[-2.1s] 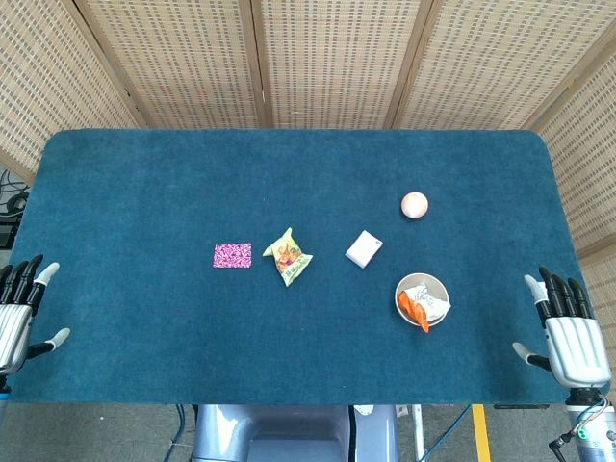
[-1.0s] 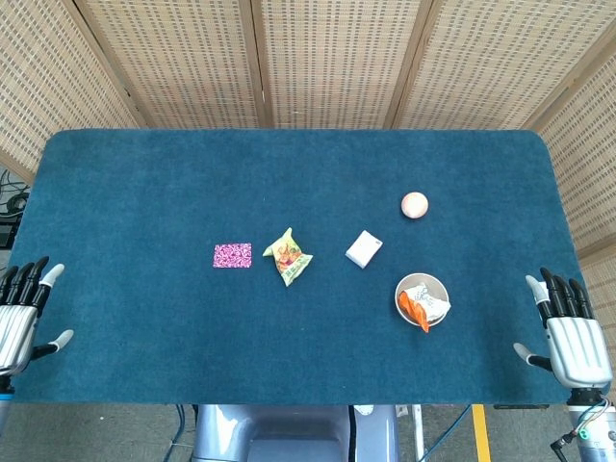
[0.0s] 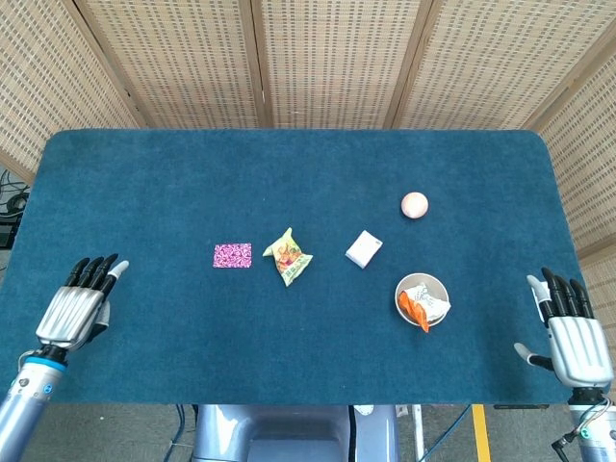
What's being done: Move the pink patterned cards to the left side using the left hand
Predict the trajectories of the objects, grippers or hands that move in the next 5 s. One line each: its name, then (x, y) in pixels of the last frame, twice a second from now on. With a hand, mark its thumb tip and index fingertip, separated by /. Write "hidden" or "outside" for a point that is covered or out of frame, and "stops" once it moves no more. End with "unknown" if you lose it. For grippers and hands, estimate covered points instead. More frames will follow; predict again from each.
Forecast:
pink patterned card: (232, 255) (232, 255) (232, 255) (232, 255) (232, 255) (230, 256) (219, 256) (185, 254) (163, 254) (153, 254) (153, 254)
left hand: (107, 304)/(127, 263) (146, 294)/(166, 258) (191, 292)/(207, 256) (206, 288)/(219, 255) (218, 290)/(231, 260) (223, 294)/(236, 262) (210, 295)/(223, 261) (177, 292)/(189, 260) (174, 290)/(186, 255) (192, 287)/(207, 247) (209, 287)/(221, 251)

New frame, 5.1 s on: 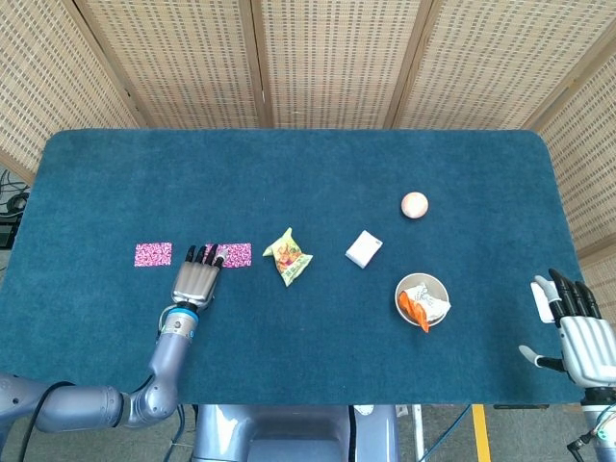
pink patterned card: (222, 256) (222, 256) (218, 261) (209, 277) (200, 292) stops
left hand: (213, 287)/(224, 252) (212, 285)/(223, 252) (208, 292)/(219, 261) (195, 308)/(210, 275) (184, 315)/(201, 280) (185, 286)/(197, 240) (188, 273)/(196, 226) (199, 268)/(204, 224) (210, 269)/(213, 228) (219, 270)/(222, 230) (226, 270)/(229, 231)

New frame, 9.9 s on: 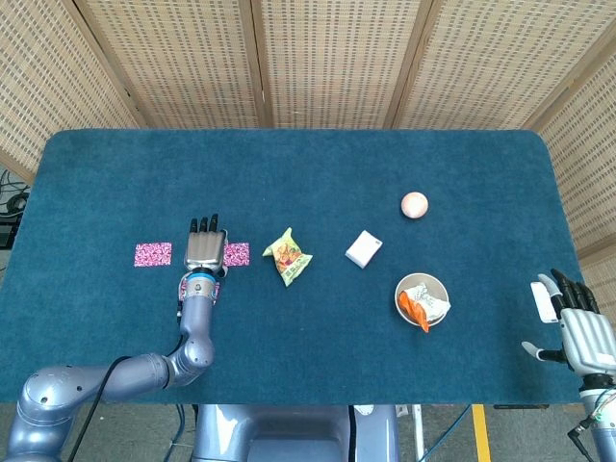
pink patterned card: (231, 254) (224, 250) (208, 244) (171, 240) (125, 246) (122, 252) (141, 257) stops
left hand: (224, 267)/(225, 240) (217, 263)/(218, 236) (201, 255)/(201, 230) (164, 252)/(163, 227) (117, 259)/(114, 232) (114, 266)/(111, 238) (132, 270)/(130, 242) (140, 269)/(138, 238) (147, 274)/(147, 242) (170, 306)/(176, 271) (181, 314)/(189, 279)

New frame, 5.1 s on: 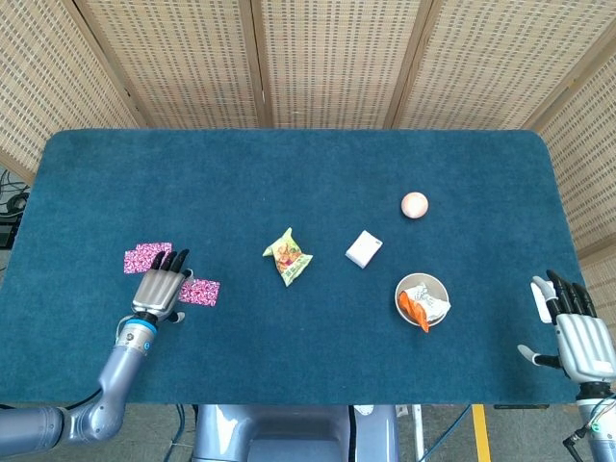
left hand: (183, 315)/(191, 279) (186, 308)/(192, 273) (188, 306)/(195, 271) (189, 308)/(197, 271) (191, 306)/(198, 269) (194, 305)/(201, 269) (195, 305)/(202, 271) (195, 305)/(202, 273) (195, 305)/(201, 275) stops

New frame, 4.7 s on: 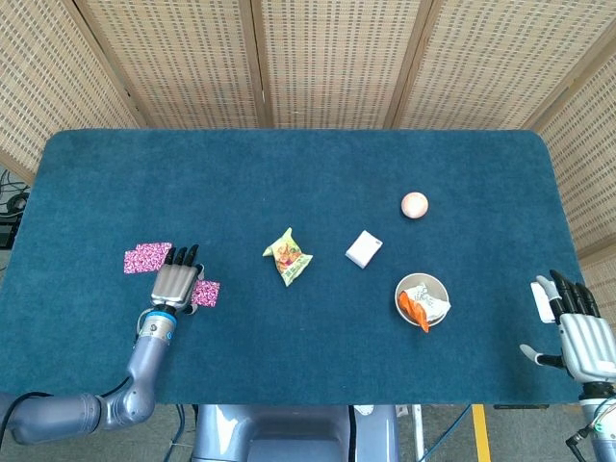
pink patterned card: (199, 293) (199, 293) (199, 293) (196, 288) (187, 280) (165, 266) (144, 257) stops
left hand: (195, 306)/(201, 278) (195, 306)/(201, 278) (195, 306)/(201, 278) (192, 302)/(198, 274) (184, 294)/(188, 266) (162, 280)/(163, 252) (141, 271)/(139, 242) (139, 269)/(135, 241) (141, 270)/(137, 238) (148, 270)/(143, 221) (131, 294)/(133, 236)

